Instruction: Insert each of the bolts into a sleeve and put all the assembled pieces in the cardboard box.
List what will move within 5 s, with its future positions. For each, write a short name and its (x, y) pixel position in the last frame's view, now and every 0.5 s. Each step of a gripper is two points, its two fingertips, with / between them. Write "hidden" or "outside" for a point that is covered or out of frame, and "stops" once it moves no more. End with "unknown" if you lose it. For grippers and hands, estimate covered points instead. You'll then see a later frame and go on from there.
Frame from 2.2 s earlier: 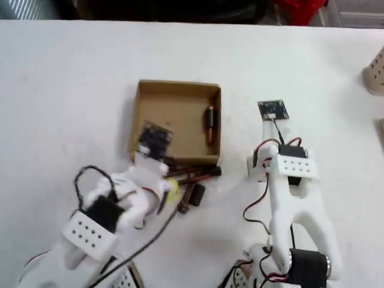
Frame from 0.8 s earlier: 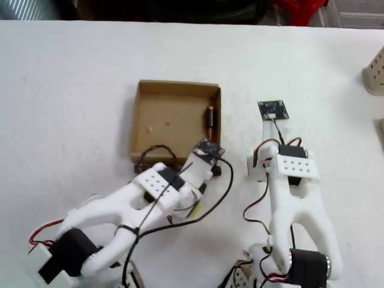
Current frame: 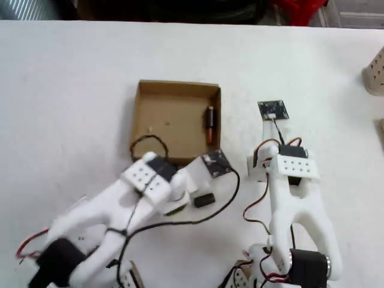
cardboard box: (176, 122) (176, 122) (176, 122) (176, 122) (176, 122) (176, 122) (176, 122) (176, 122) (177, 121) (180, 115) (182, 112)
bolt with black sleeve: (209, 125) (209, 125) (209, 125) (209, 125) (209, 125) (209, 125) (209, 125) (209, 125) (210, 124) (214, 122) (216, 120)
copper-coloured bolt: hidden hidden hidden (95, 156) (96, 157) (97, 157) (101, 158) (105, 155) hidden hidden (116, 134)
left gripper: (172, 190)/(175, 196) (122, 182)/(128, 187) (89, 161)/(95, 161) (89, 155)/(102, 152) (88, 149)/(113, 148) (88, 147)/(103, 164) (98, 147)/(112, 162) (103, 144)/(116, 158) (102, 151)/(111, 169) (111, 138)/(121, 153) (115, 128)/(126, 142)

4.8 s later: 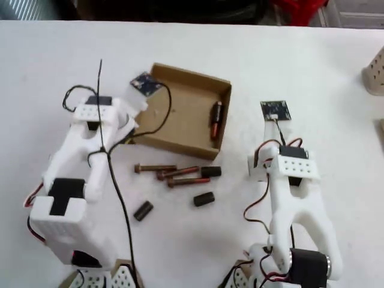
copper-coloured bolt: (116, 134) (116, 134) (116, 134) hidden hidden hidden (89, 165) (91, 170) stops
left gripper: (117, 130)/(127, 143) (113, 124)/(123, 141) (115, 125)/(121, 142) (116, 127)/(120, 134) (106, 139)/(111, 145) (96, 152)/(102, 155) (88, 163)/(95, 165) (88, 169)/(95, 169) stops
right gripper: (262, 170)/(272, 169) (262, 170)/(272, 169) (262, 170)/(272, 169) (262, 170)/(272, 169) (258, 171)/(268, 170) (254, 172)/(264, 170) (249, 172)/(259, 171) (232, 169)/(241, 167) (196, 161)/(206, 158) (182, 155)/(192, 152) (178, 150)/(187, 147)

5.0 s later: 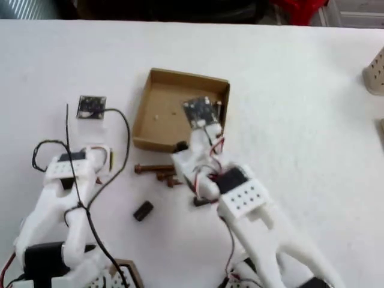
copper-coloured bolt: (91, 170) (91, 170) (91, 170) (91, 170) (94, 151) (98, 128) (106, 118) (116, 118) (126, 122) (136, 125) (145, 126)
black sleeve: (182, 148) (181, 143) (174, 146) (167, 149) (164, 154) (161, 160) (160, 162) (159, 160) stops
left gripper: (88, 169)/(95, 169) (88, 169)/(95, 169) (88, 169)/(95, 169) (88, 169)/(95, 169) (91, 150)/(99, 150) (95, 127)/(103, 126) (102, 116)/(113, 114) (113, 117)/(125, 113) (123, 120)/(135, 117) (133, 123)/(144, 122) (142, 125)/(152, 125)
right gripper: (178, 150)/(187, 147) (175, 145)/(186, 142) (168, 148)/(179, 144) (162, 152)/(172, 147) (158, 157)/(169, 152) (156, 163)/(166, 157) (154, 165)/(165, 159) (154, 163)/(164, 157) (153, 162)/(164, 156) stops

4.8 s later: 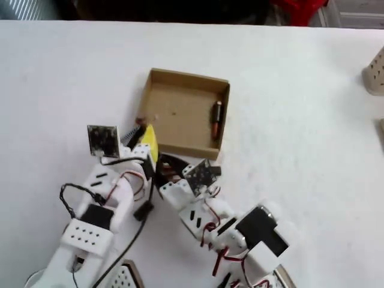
copper-coloured bolt: (142, 127) (149, 125) (154, 124) (152, 128) (153, 134) (155, 134) (156, 134) (153, 134) (152, 142) (157, 147) (161, 152)
left gripper: (139, 125)/(149, 125) (146, 124)/(156, 124) (150, 124)/(160, 125) (148, 128)/(158, 129) (150, 134)/(159, 134) (152, 133)/(161, 134) (152, 134)/(162, 134) (150, 134)/(160, 134) (149, 142)/(158, 142) (146, 144)/(179, 142) (144, 145)/(199, 143)

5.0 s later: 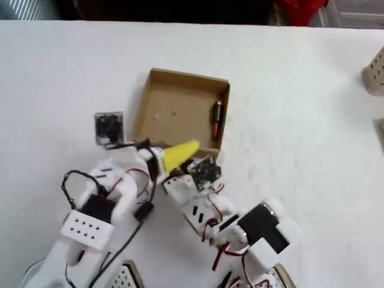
copper-coloured bolt: (161, 152) (161, 152) (163, 152) (182, 142) (188, 133) (194, 123) (199, 116) (204, 118) (205, 118) hidden (206, 118)
black sleeve: hidden (162, 154) (163, 152) (182, 143) hidden hidden hidden hidden hidden hidden (206, 112)
left gripper: (144, 145)/(199, 143) (96, 131)/(149, 101) (78, 156)/(97, 151) (85, 172)/(97, 170) stops
right gripper: (157, 158)/(167, 151) (157, 157)/(167, 151) (158, 155)/(169, 148) (176, 145)/(188, 140) (183, 133)/(193, 129) (189, 121)/(199, 118) (195, 112)/(204, 109) (199, 112)/(209, 110) (201, 118)/(215, 116) (209, 140)/(220, 135) (211, 169)/(218, 158)

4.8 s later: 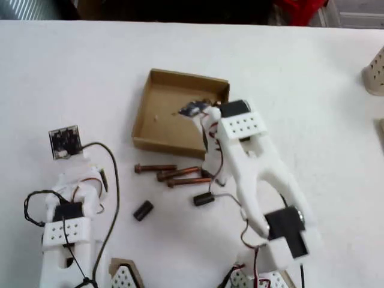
left gripper: (85, 172)/(97, 170) (85, 172)/(97, 170) (85, 172)/(97, 170) (85, 172)/(97, 170) (85, 172)/(97, 170) (85, 172)/(97, 170) (87, 172)/(102, 169) (131, 182)/(150, 183) (175, 190)/(198, 195) (175, 180)/(204, 181) (176, 173)/(207, 173)
right gripper: (212, 162)/(221, 152) (209, 180)/(214, 168) (206, 197)/(206, 184) (205, 205)/(203, 191) (205, 205)/(203, 192) (205, 204)/(203, 194) (219, 194)/(224, 186) (232, 187)/(239, 180) (242, 182)/(250, 176) stops

